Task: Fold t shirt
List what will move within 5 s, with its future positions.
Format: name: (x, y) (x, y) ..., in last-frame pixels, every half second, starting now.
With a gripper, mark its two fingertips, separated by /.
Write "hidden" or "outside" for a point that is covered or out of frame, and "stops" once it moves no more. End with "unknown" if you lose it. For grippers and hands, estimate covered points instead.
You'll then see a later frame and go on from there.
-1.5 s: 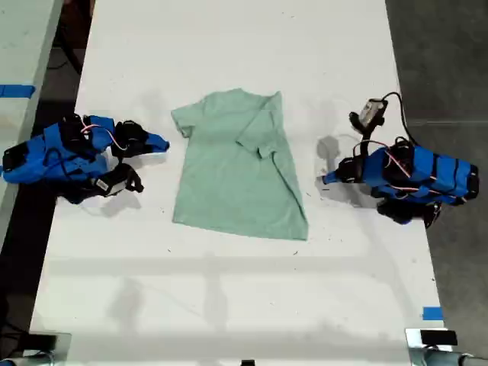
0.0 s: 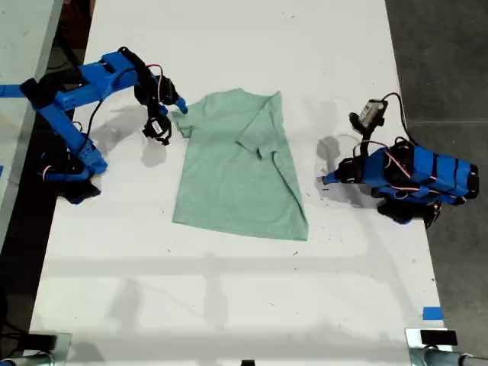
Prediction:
robot's left gripper: (173, 105)/(185, 104) (171, 113)/(181, 112) (172, 113)/(172, 113) (192, 99)/(193, 99) (218, 104)/(218, 104) (235, 123)/(235, 123) (249, 136)/(259, 135) (216, 107)/(219, 107) (176, 146)/(178, 145) (168, 155)/(168, 155) (168, 149)/(168, 149)

